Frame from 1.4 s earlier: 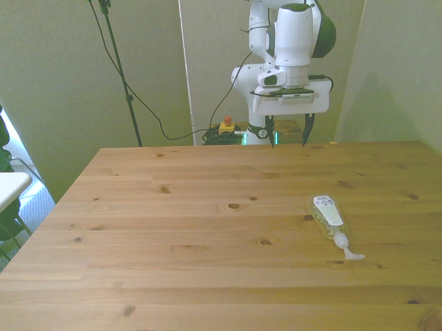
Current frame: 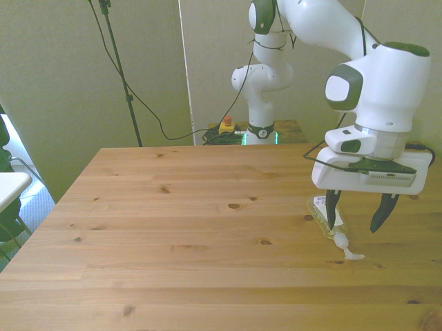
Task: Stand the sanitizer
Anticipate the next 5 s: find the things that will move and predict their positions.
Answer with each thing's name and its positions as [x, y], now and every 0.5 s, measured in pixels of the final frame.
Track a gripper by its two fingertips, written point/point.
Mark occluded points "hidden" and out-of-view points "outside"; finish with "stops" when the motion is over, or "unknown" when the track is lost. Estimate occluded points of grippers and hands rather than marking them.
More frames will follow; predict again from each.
clear sanitizer pump bottle: [331, 223] [331, 223] [331, 223] [327, 223] [323, 222] [315, 213] [303, 208] [296, 214] [297, 212] stops
robot gripper with black fingers: [331, 230]/[373, 232] [322, 246]/[363, 249] [318, 253]/[354, 254] [319, 254]/[343, 253] [321, 254]/[334, 254] [311, 234]/[324, 235] [297, 206]/[309, 209] [288, 198]/[300, 203] [291, 192]/[303, 197] [294, 188]/[308, 194] [290, 191]/[317, 203]

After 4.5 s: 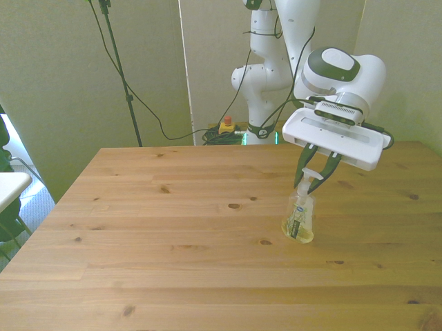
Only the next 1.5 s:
robot gripper with black fingers: [294, 188]/[308, 194] [290, 191]/[317, 203] [298, 188]/[337, 199] [307, 181]/[341, 188]

